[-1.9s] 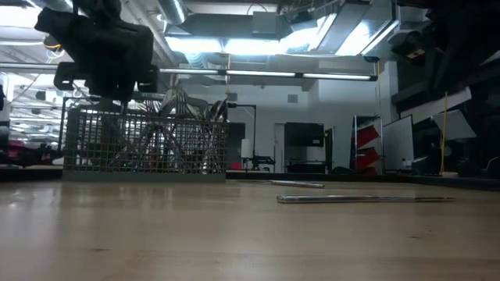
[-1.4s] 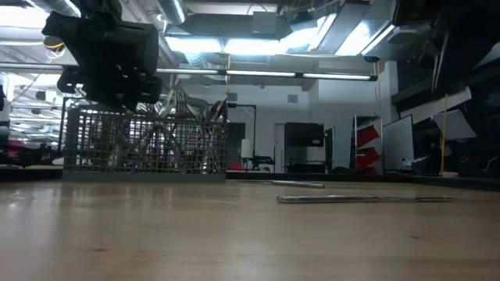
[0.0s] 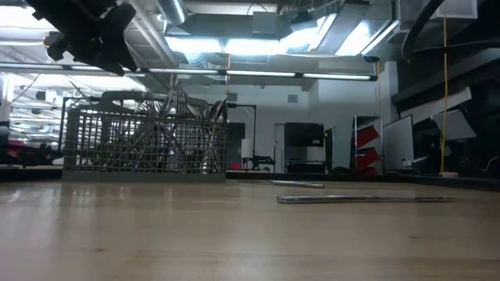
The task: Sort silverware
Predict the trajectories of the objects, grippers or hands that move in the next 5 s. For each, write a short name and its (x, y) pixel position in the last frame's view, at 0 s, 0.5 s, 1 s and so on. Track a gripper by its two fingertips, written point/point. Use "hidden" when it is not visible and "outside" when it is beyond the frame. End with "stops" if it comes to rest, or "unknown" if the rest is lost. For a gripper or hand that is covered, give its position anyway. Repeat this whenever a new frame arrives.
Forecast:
silver fork: hidden hidden hidden (497, 187) (423, 144) (300, 72) (215, 34) (188, 45) (179, 70) (177, 91) (178, 111)
robot's left gripper: (127, 73)/(138, 69) (126, 71)/(137, 67) (126, 70)/(136, 66) (126, 70)/(136, 66) (126, 69)/(136, 66) (120, 58)/(128, 51) (117, 53)/(124, 45) (118, 52)/(124, 45) (115, 62)/(121, 56) stops
robot's right gripper: outside outside outside outside outside (292, 78)/(293, 78) outside (192, 22)/(193, 23) (176, 69)/(176, 70) (177, 87)/(178, 87) (178, 89)/(183, 89)

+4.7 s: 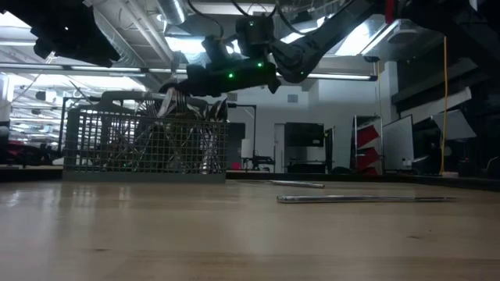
silver fork: (177, 100) (179, 118) (180, 130) (180, 130) (180, 130) (180, 130) (180, 130) (180, 130) (180, 130) (180, 130) hidden
silver table knife: (366, 199) (366, 199) (366, 199) (366, 199) (366, 199) (366, 199) (366, 199) (364, 199) (339, 198) (268, 196) (202, 195)
robot's left gripper: (114, 64)/(120, 58) (114, 64)/(120, 58) (115, 63)/(122, 57) (181, 29)/(183, 14) (269, 67)/(272, 51) (349, 126)/(363, 121) (347, 185)/(361, 184) (335, 202)/(345, 203) (302, 225)/(305, 227) (217, 204)/(216, 206) (160, 202)/(157, 206)
robot's right gripper: (176, 88)/(179, 88) (178, 83)/(185, 83) (205, 55)/(210, 56) (265, 53)/(266, 55) (314, 14)/(307, 26) (427, 48)/(413, 52) (473, 70)/(455, 70) (470, 74)/(454, 73) (469, 73)/(452, 73) (463, 71)/(447, 72) (453, 68)/(437, 69)

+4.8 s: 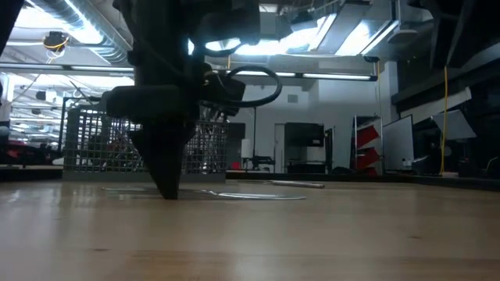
silver table knife: (204, 194) (200, 195) (200, 195) (198, 197) (197, 197) (197, 197) stops
robot's left gripper: (158, 202)/(155, 205) (165, 202)/(164, 204) (167, 199)/(167, 201) (183, 164)/(183, 164) (213, 157)/(213, 157) (206, 179)/(208, 180) (202, 188)/(204, 190) (204, 205)/(206, 208) (193, 219)/(194, 220) (196, 212)/(197, 213) (207, 197)/(209, 197)
robot's right gripper: (455, 69)/(439, 70) (453, 68)/(436, 69) (453, 68)/(436, 69) (452, 68)/(436, 69) (452, 68)/(436, 69) (438, 56)/(423, 57) outside/(387, 1) (376, 29)/(363, 40) (358, 84)/(351, 91) stops

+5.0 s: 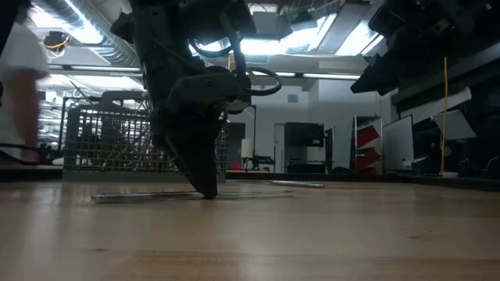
silver table knife: (194, 194) (197, 192) (198, 164) (190, 100) (157, 53) (133, 75) (105, 113) (104, 120) stops
robot's left gripper: (207, 197)/(209, 197) (212, 193)/(214, 192) (214, 178)/(216, 177) (197, 97)/(199, 97) (162, 42)/(164, 42) (140, 68)/(143, 69) (123, 93)/(125, 94) (128, 94)/(129, 94) (144, 79)/(146, 79) (151, 74)/(160, 75) (156, 73)/(165, 73)
robot's right gripper: (359, 85)/(352, 92) (360, 86)/(353, 93) (362, 89)/(355, 96) (362, 90)/(355, 96) (362, 90)/(355, 96) (362, 89)/(355, 96) (361, 88)/(354, 94) (361, 88)/(354, 94) (348, 95)/(346, 98) (324, 104)/(326, 107) (309, 140)/(313, 142)

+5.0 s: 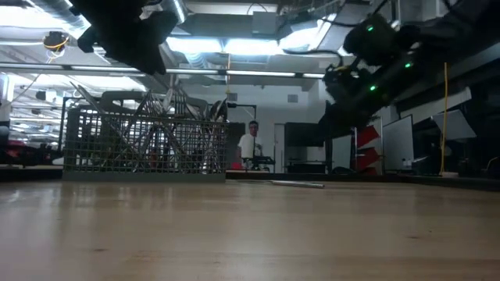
silver table knife: (282, 183) (282, 183) (282, 183) (282, 183) (284, 184) (285, 184) (282, 185) (261, 178) (213, 118) (207, 97) (201, 77)
robot's left gripper: (156, 73)/(165, 73) (164, 69)/(173, 68) (163, 71)/(172, 70) (163, 72)/(172, 70) (162, 73)/(171, 72) (156, 85)/(164, 84) (156, 85)/(164, 84) (140, 79)/(147, 77) (113, 48)/(120, 41) (126, 18)/(132, 8) (146, 23)/(154, 16)
robot's right gripper: (309, 140)/(313, 142) (279, 152)/(284, 152) (275, 174)/(280, 174) (278, 181)/(283, 181) (280, 189)/(284, 189) (285, 198)/(286, 197) (281, 196)/(282, 196) (261, 177)/(262, 178) (206, 115)/(207, 118) (195, 76)/(196, 78) (196, 66)/(197, 67)

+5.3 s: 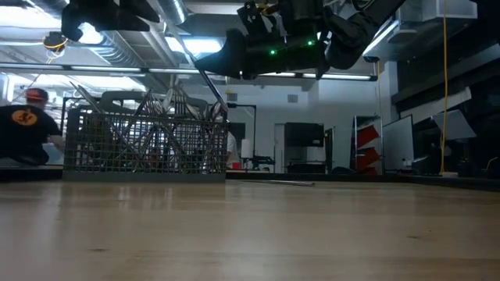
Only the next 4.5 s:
silver table knife: (197, 65) (197, 65) (197, 65) (197, 65) (197, 65) (186, 64) (172, 63) (148, 48) (130, 44) (121, 42)
robot's left gripper: (151, 26)/(160, 19) (156, 24)/(164, 16) (161, 33)/(170, 25) (163, 36)/(173, 30) (168, 33)/(177, 28) (172, 31)/(173, 30) (171, 31)/(171, 31) (149, 12)/(149, 12) (128, 9)/(128, 9) (123, 15)/(123, 15)
robot's right gripper: (196, 65)/(197, 66) (196, 65)/(197, 66) (196, 65)/(197, 66) (196, 65)/(197, 66) (195, 64)/(196, 64) (194, 64)/(196, 64) (193, 65)/(197, 68) (212, 100)/(217, 101) (232, 124)/(236, 123) (240, 133)/(245, 132)

